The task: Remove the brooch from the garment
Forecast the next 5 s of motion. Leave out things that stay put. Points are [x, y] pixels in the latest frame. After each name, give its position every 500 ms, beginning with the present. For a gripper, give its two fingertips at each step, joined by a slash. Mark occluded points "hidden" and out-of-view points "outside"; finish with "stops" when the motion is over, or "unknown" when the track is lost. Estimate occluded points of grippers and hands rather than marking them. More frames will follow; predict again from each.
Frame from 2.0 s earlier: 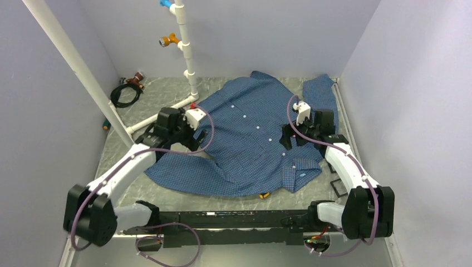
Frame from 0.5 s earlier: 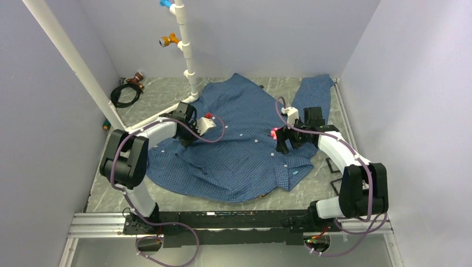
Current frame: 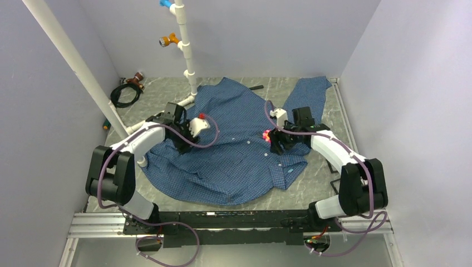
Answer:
pink flower brooch: [268, 136] [268, 136] [268, 136] [268, 136] [266, 141] [260, 155] [258, 159] [258, 158] [257, 158] [258, 153] [260, 151]
robot's left gripper: [185, 141]/[190, 151] [214, 121]/[221, 134] [215, 135]/[219, 141] [213, 138]/[217, 147] [212, 144]/[212, 144] [197, 156]/[197, 156] [198, 158]/[196, 173] [210, 126]/[216, 145] [202, 114]/[215, 128] [211, 114]/[222, 129] [231, 135]/[235, 143]
robot's right gripper: [271, 151]/[280, 143] [274, 148]/[277, 145] [274, 149]/[274, 149] [273, 153]/[282, 144] [281, 151]/[281, 150] [276, 166]/[276, 166] [273, 183]/[276, 169] [263, 161]/[270, 150] [258, 164]/[263, 154] [261, 155]/[261, 155] [263, 151]/[263, 151]

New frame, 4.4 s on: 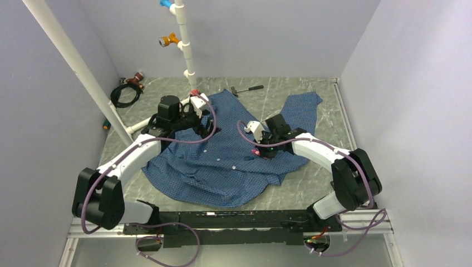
robot's left gripper: [209, 113]/[220, 128] [229, 132]/[234, 142] [241, 147]/[243, 152] [247, 150]/[250, 160] [247, 144]/[249, 157] [250, 145]/[251, 159] [255, 147]/[256, 159] [257, 155]/[257, 155] [256, 153]/[256, 153] [258, 150]/[258, 150] [259, 151]/[259, 151]
robot's right gripper: [261, 155]/[261, 155] [262, 152]/[262, 152] [264, 150]/[264, 150] [265, 151]/[266, 151] [263, 155]/[263, 154] [263, 156]/[263, 155] [260, 158]/[260, 158] [261, 158]/[263, 154] [270, 157]/[273, 154] [268, 159]/[269, 157] [267, 158]/[269, 155]

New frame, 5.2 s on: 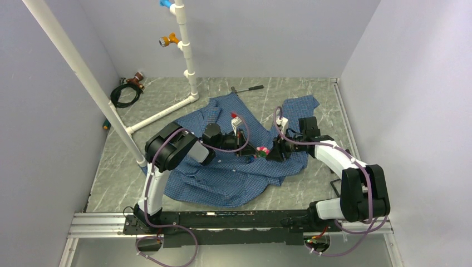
pink flower brooch: [263, 152] [263, 152] [263, 153] [262, 155] [262, 154] [260, 150] [259, 148] [260, 147] [258, 143] stops
robot's right gripper: [266, 157]/[269, 152] [266, 156]/[267, 155] [266, 157]/[267, 156] [266, 157]/[266, 157] [264, 160]/[267, 154] [270, 151]/[276, 143] [269, 154]/[273, 148] [261, 158]/[263, 152] [269, 150]/[272, 145] [267, 152]/[268, 150] [256, 156]/[256, 156]

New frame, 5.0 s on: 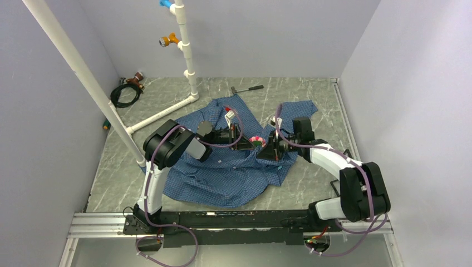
robot's left gripper: [256, 146]/[256, 146] [257, 145]/[257, 145] [258, 148]/[258, 148] [259, 148]/[259, 148] [256, 143]/[256, 146] [259, 146]/[260, 151] [260, 151]/[260, 151] [257, 146]/[257, 146] [258, 147]/[258, 147] [257, 143]/[257, 147] [250, 135]/[252, 144]
robot's right gripper: [256, 156]/[256, 156] [267, 148]/[271, 143] [265, 147]/[268, 141] [263, 147]/[263, 146] [264, 150]/[264, 150] [263, 153]/[263, 153] [263, 154]/[263, 154] [262, 154]/[264, 150] [260, 152]/[262, 147] stops

